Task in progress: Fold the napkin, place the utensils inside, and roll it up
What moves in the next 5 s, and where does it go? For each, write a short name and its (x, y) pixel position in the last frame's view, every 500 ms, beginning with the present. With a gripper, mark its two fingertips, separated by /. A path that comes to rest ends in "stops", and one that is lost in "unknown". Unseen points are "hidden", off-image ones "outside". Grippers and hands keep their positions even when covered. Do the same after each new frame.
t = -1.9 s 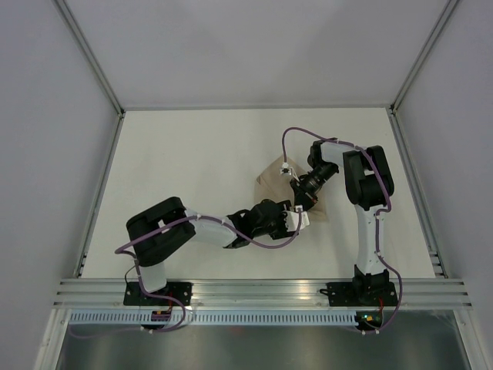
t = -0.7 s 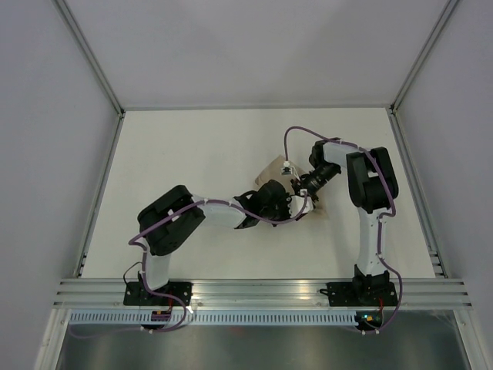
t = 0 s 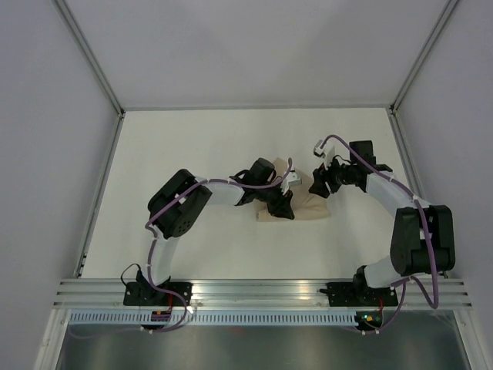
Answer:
robot's left gripper: (293, 215)/(294, 218) (293, 219)/(294, 221) (293, 219)/(294, 221) (290, 218)/(292, 220) (282, 203)/(287, 207) (256, 183)/(264, 189) (281, 201)/(289, 216) (290, 209)/(294, 224) (294, 221)/(294, 221) stops
robot's right gripper: (309, 190)/(317, 179) (301, 229)/(304, 215) (298, 228)/(300, 214) (295, 219)/(295, 216) (293, 217)/(294, 215) (294, 216)/(294, 214) (296, 219)/(296, 218) (297, 222)/(297, 221) (298, 222)/(298, 221) (303, 211)/(305, 201) (316, 219)/(322, 200)

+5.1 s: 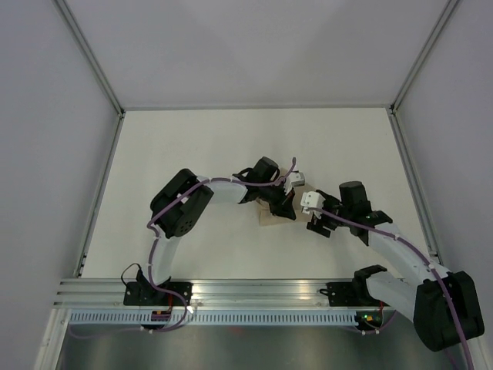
beige cloth napkin: (293, 201) (292, 201) (291, 201) (290, 200) (285, 199) (279, 198) (281, 197) (283, 199) (285, 207) stops
robot's left gripper: (294, 218)/(294, 218) (295, 218)/(295, 218) (295, 218)/(295, 218) (289, 214)/(291, 218) (272, 200)/(278, 204) (244, 184)/(254, 188) (255, 197)/(264, 206) (277, 202)/(284, 215) (281, 206)/(286, 220) (279, 214)/(283, 230) (278, 216)/(283, 232)
robot's right gripper: (309, 226)/(315, 205) (301, 224)/(305, 204) (299, 220)/(302, 204) (297, 216)/(297, 211) (292, 214)/(292, 209) (288, 215)/(288, 211) (287, 215)/(288, 211) (287, 218)/(287, 215) (288, 225)/(288, 224) stops

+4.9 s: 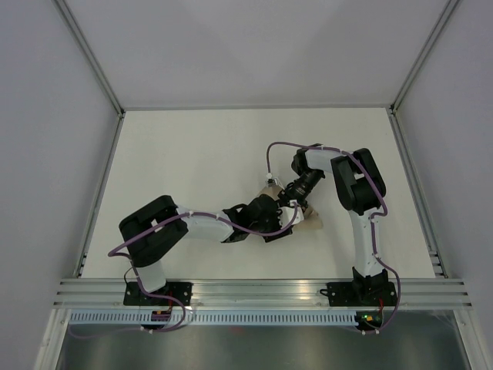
robot's left gripper: (278, 216)/(283, 232) (284, 224)/(284, 226) (285, 224)/(285, 224) (285, 222)/(285, 223) (286, 222)/(286, 223) (286, 222)/(286, 223) (286, 221)/(287, 223) (274, 195)/(279, 200) (249, 181)/(257, 186) (269, 201)/(276, 212) (274, 206)/(280, 222)
robot's right gripper: (288, 228)/(289, 227) (288, 228)/(289, 226) (293, 205)/(298, 199) (308, 198)/(315, 185) (296, 221)/(300, 203) (292, 230)/(294, 212) (291, 222)/(292, 216) (290, 224)/(291, 220) (289, 215)/(289, 212) stops

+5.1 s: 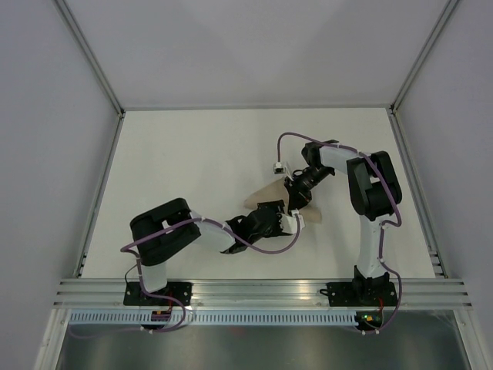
beige cloth napkin: (283, 203) (286, 202) (289, 201) (291, 202) (293, 204) (290, 208) (290, 209) (289, 208) (288, 205) (290, 203) (290, 202)
robot's left gripper: (277, 203)/(282, 219) (284, 201)/(287, 215) (289, 210)/(289, 210) (292, 209)/(292, 209) (294, 209)/(294, 209) (294, 213)/(294, 214) (293, 214)/(295, 217) (284, 206)/(290, 212) (261, 180)/(271, 188) (273, 191)/(284, 207) (279, 198)/(284, 217)
robot's right gripper: (290, 213)/(290, 211) (290, 213)/(290, 211) (293, 214)/(294, 208) (307, 197)/(312, 186) (319, 201)/(329, 183) (298, 219)/(303, 198) (297, 218)/(298, 210) (296, 216)/(296, 209) (294, 209)/(294, 205) stops

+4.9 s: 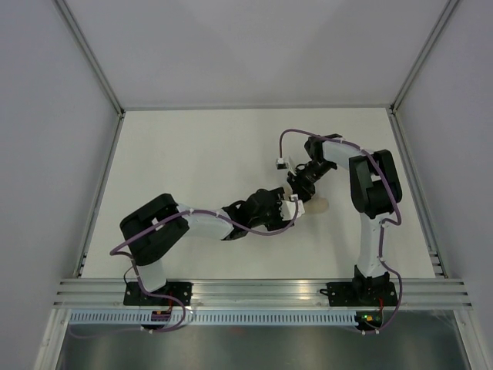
robot's left gripper: (279, 197)/(285, 216) (283, 197)/(286, 210) (289, 205)/(290, 208) (292, 209)/(293, 211) (292, 207)/(293, 209) (292, 209)/(293, 210) (292, 211)/(293, 215) (281, 203)/(285, 210) (260, 177)/(269, 186) (264, 188)/(275, 201) (289, 197)/(295, 214)
robot's right gripper: (293, 207)/(293, 205) (293, 208)/(293, 206) (295, 211)/(297, 203) (318, 183)/(326, 173) (321, 204)/(330, 188) (304, 215)/(310, 193) (304, 219)/(307, 205) (303, 213)/(304, 209) stops

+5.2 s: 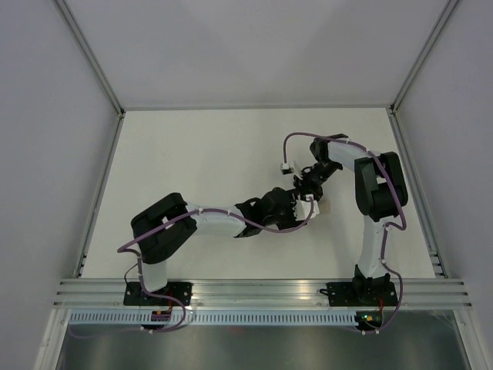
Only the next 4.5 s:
beige cloth napkin: (293, 208) (290, 208) (290, 207) (296, 207) (301, 205) (303, 202) (302, 195) (301, 189) (298, 187) (295, 186)
robot's left gripper: (291, 199)/(296, 216) (294, 202)/(296, 217) (292, 205)/(294, 213) (295, 205)/(299, 212) (304, 203)/(311, 209) (306, 202)/(315, 207) (303, 197)/(316, 202) (298, 183)/(311, 188) (295, 183)/(305, 186) (293, 183)/(298, 185)
robot's right gripper: (302, 209)/(302, 207) (302, 209)/(302, 207) (300, 194)/(305, 187) (324, 166)/(332, 162) (332, 192)/(335, 190) (327, 207)/(329, 206) (318, 196)/(320, 195) (310, 180)/(311, 179) (306, 176)/(307, 176) (307, 171)/(308, 170)

